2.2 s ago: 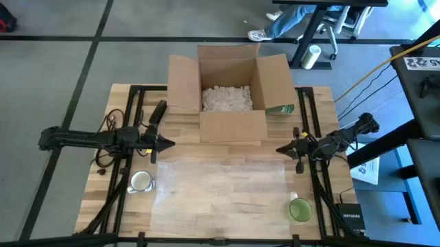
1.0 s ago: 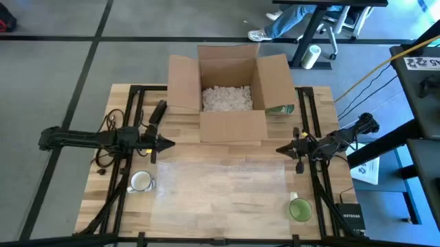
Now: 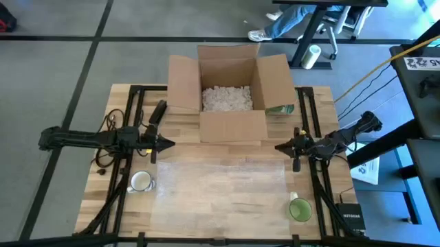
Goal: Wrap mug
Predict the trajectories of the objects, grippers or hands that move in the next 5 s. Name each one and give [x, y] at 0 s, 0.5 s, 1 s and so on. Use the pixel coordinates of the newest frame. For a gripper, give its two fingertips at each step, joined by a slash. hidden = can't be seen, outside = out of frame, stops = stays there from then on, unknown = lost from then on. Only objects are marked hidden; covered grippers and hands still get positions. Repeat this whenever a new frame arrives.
left gripper: [175, 144]/[175, 143] [175, 144]/[175, 143] [175, 145]/[175, 143] [175, 148]/[175, 147] [171, 148]/[171, 146] [176, 160]/[177, 159] [187, 168]/[188, 167] [195, 174]/[195, 173] [197, 183]/[198, 181] [197, 190]/[197, 189] [194, 194]/[195, 193]
right gripper: [274, 147]/[275, 148] [268, 156]/[268, 157] [267, 163]/[267, 164] [275, 168]/[275, 169] [277, 168]/[277, 170] [286, 176]/[286, 177] [303, 186]/[303, 188] [310, 191]/[311, 196] [301, 192]/[305, 201] [300, 196]/[305, 206] [300, 196]/[305, 206]

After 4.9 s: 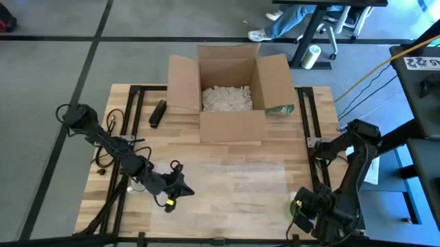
left gripper: [194, 194]/[195, 193] [194, 194]/[195, 193] [194, 194]/[195, 193] [194, 194]/[195, 193] [194, 194]/[195, 193] [194, 194]/[195, 192] [195, 192]/[196, 191] [195, 192]/[196, 191] [193, 189]/[194, 188] [190, 185]/[191, 184] [187, 184]/[188, 183]
right gripper: [300, 196]/[305, 207] [300, 196]/[305, 206] [301, 196]/[305, 204] [305, 193]/[308, 202] [311, 191]/[313, 199] [311, 193]/[310, 200] [309, 196]/[306, 205] [305, 199]/[304, 203] [289, 194]/[288, 197] [270, 187]/[269, 190] [252, 184]/[251, 187]

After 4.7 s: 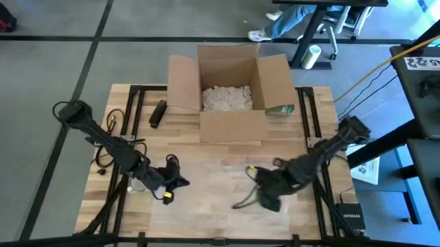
left gripper: [189, 184]/[190, 183] [186, 184]/[186, 183] [183, 184]/[183, 183] [181, 186]/[182, 185] [181, 187]/[181, 186] [180, 187]/[180, 186] [179, 187]/[179, 186] [180, 184]/[180, 183] [190, 168]/[190, 166] [197, 159]/[197, 157] [198, 150]/[198, 149]
right gripper: [262, 185]/[261, 187] [245, 183]/[244, 186] [228, 182]/[227, 185] [224, 181]/[223, 184] [224, 177]/[223, 185] [233, 177]/[232, 187] [250, 180]/[248, 188] [265, 179]/[264, 186] [278, 166]/[276, 172] [287, 163]/[286, 168] [287, 163]/[286, 168]

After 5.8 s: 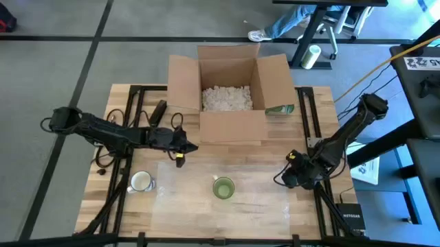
bubble wrap sheet: [220, 198] [220, 198] [220, 198] [220, 198] [220, 198] [214, 197] [208, 197] stops
left gripper: [198, 148]/[198, 147] [197, 155]/[197, 153] [197, 157]/[197, 156] [197, 158]/[197, 157] [197, 158]/[197, 157] [197, 162]/[197, 160] [196, 165]/[196, 163] [194, 168]/[194, 167] [193, 171]/[194, 169] stops
right gripper: [286, 171]/[285, 178] [284, 177]/[284, 181] [280, 179]/[280, 182] [274, 179]/[274, 181] [267, 179]/[268, 180] [244, 175]/[244, 176] [221, 171]/[221, 172] [204, 172]/[205, 173] [201, 173]/[202, 175] [203, 173]/[203, 179] [202, 172]/[202, 180]

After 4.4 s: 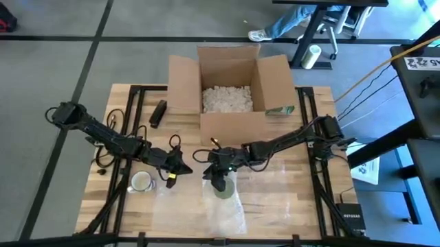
left gripper: [192, 172]/[193, 171] [192, 173]/[193, 171] [191, 174]/[192, 173] [189, 179]/[189, 178] [185, 186]/[185, 184] [185, 190]/[185, 188] [189, 193]/[189, 190] [197, 197]/[196, 192] [205, 202]/[203, 193] [209, 201]/[207, 193] [210, 197]/[208, 192]
right gripper: [203, 174]/[203, 178] [202, 173]/[202, 179] [209, 170]/[210, 181] [213, 173]/[217, 188] [211, 179]/[215, 193] stops

